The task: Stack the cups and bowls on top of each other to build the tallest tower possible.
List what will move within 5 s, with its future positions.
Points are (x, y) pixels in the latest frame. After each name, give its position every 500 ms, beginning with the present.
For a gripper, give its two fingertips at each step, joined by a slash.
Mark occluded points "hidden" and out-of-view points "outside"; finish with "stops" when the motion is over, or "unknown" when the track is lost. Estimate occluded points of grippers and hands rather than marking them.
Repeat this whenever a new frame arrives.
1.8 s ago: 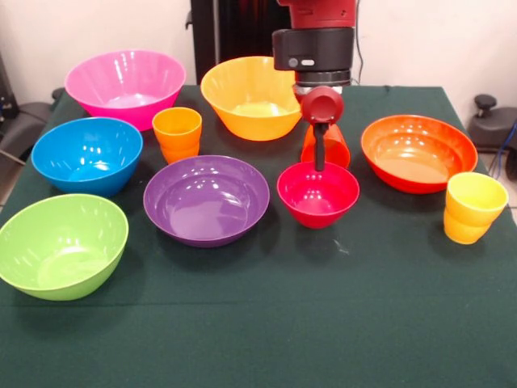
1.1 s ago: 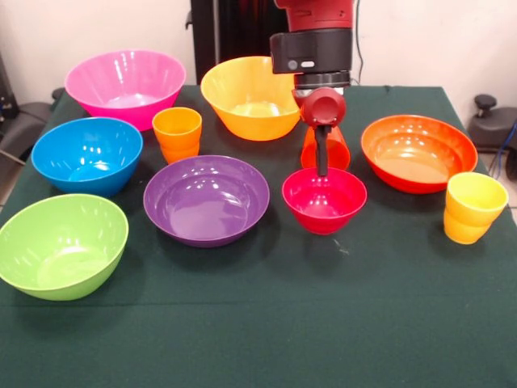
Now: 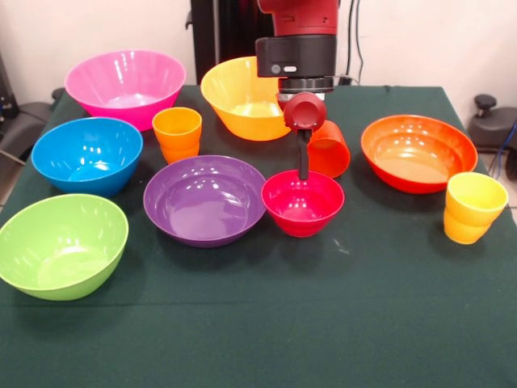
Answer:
small red bowl: (303, 202) (302, 202) (308, 208) (313, 214) stops
gripper: (304, 180)/(304, 180) (304, 180)/(304, 180) (304, 180)/(304, 180) (311, 183)/(311, 188) (294, 188)/(289, 195) (311, 178)/(300, 186) (310, 145)/(295, 155) (307, 116)/(290, 129) (281, 102)/(262, 112) (280, 101)/(261, 111) (292, 103)/(273, 115)

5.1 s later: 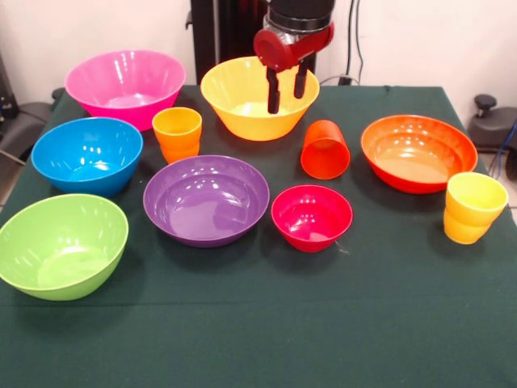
gripper: (298, 100)/(279, 111) (308, 80)/(289, 90) (311, 58)/(291, 68) (313, 56)/(292, 65) (342, 68)/(323, 80) (373, 89)/(356, 102) (385, 100)/(370, 113) (374, 104)/(358, 116) (365, 104)/(349, 115) (367, 105)/(351, 117) (367, 116)/(351, 127)

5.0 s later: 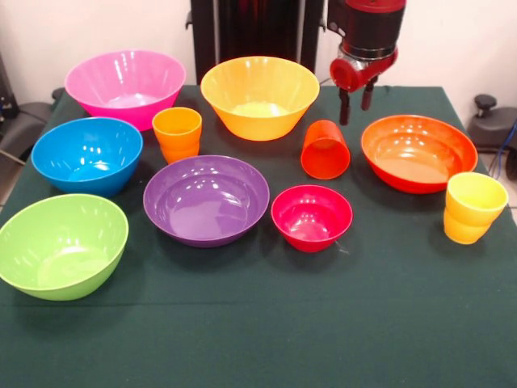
gripper: (367, 113)/(351, 124) (361, 126)/(344, 137) (360, 127)/(342, 137) (346, 121)/(328, 130) (303, 110)/(281, 117) (274, 113)/(249, 119) (260, 127)/(233, 133) (244, 137)/(217, 145) (235, 143)/(208, 151) (230, 148)/(202, 156) (238, 150)/(211, 159)

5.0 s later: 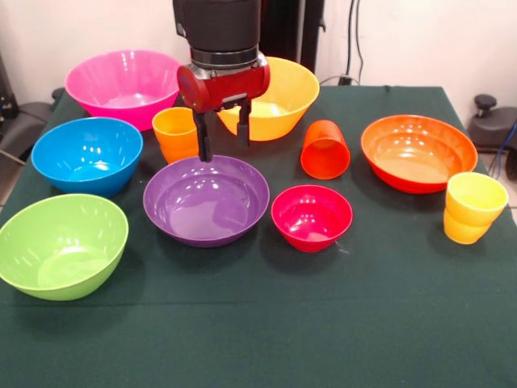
gripper: (240, 151)/(213, 159) (237, 158)/(211, 167) (227, 166)/(202, 177) (244, 167)/(227, 183) (265, 170)/(255, 188) (280, 171)/(272, 189) (286, 170)/(278, 188) (281, 175)/(273, 192) (246, 187)/(240, 206) (229, 200)/(227, 219) (231, 210)/(229, 229)

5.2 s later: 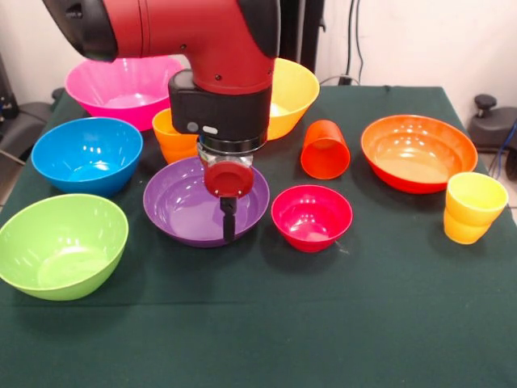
shallow purple bowl: (206, 200) (206, 200) (206, 201) (206, 204) (203, 213) (199, 220) (195, 224) (195, 224) (191, 221) (179, 213) (163, 199)
green bowl: (62, 247) (62, 247) (62, 247) (62, 247) (62, 247) (62, 247) (62, 247) (62, 247) (60, 246) (52, 245) (49, 245)
gripper: (231, 214)/(230, 234) (227, 229)/(227, 249) (213, 245)/(213, 265) (207, 253)/(208, 273) (202, 261)/(202, 281) (194, 272)/(193, 282) (190, 276)/(189, 286) (190, 276)/(189, 287) (183, 271)/(180, 282) (157, 252)/(154, 258) (135, 219)/(135, 219)

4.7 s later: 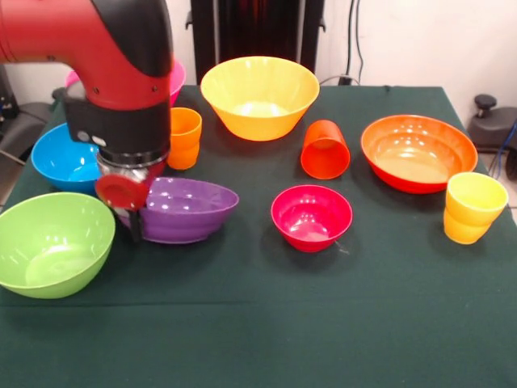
shallow purple bowl: (173, 209) (156, 192) (162, 171) (170, 149) (181, 125) (199, 98) (224, 85) (256, 111) (270, 121) (285, 134) (312, 151)
gripper: (142, 233)/(141, 234) (133, 207)/(133, 207) (138, 191)/(138, 191) (145, 169)/(145, 169) (153, 143)/(153, 143) (171, 113)/(171, 113) (197, 101)/(197, 101) (222, 125)/(222, 125) (236, 138)/(236, 138) (245, 144)/(245, 144) (271, 162)/(271, 162)

